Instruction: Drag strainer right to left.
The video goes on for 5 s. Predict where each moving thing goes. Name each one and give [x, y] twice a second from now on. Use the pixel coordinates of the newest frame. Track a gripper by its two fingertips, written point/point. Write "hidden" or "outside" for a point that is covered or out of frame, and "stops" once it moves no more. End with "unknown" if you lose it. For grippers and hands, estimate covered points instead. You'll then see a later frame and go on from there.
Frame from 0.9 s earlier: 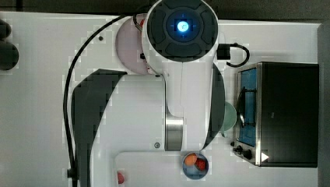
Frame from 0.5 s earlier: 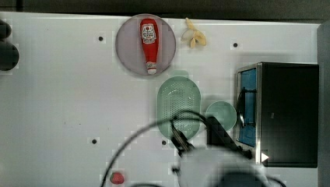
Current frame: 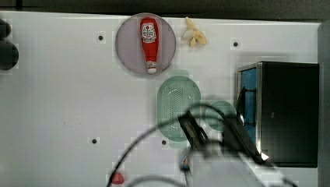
green oval strainer: [179, 108] [179, 108] [179, 108] [179, 108] [178, 108] [162, 109] [144, 110] [126, 108] [115, 112] [98, 111] [79, 108]
gripper: [207, 153]/[188, 119] [185, 131]/[175, 109] [174, 121]/[170, 100] [167, 125]/[163, 104] [164, 122]/[163, 101] [148, 119]/[147, 98] [128, 123]/[128, 102] [112, 121]/[111, 101] [99, 126]/[100, 105] [84, 116]/[87, 95] [63, 119]/[65, 98]

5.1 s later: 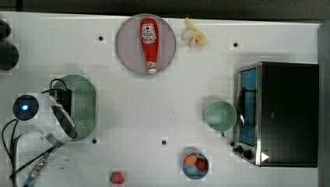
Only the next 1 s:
gripper: [61, 120]/[62, 99] [61, 127]/[61, 105] [73, 120]/[66, 94]

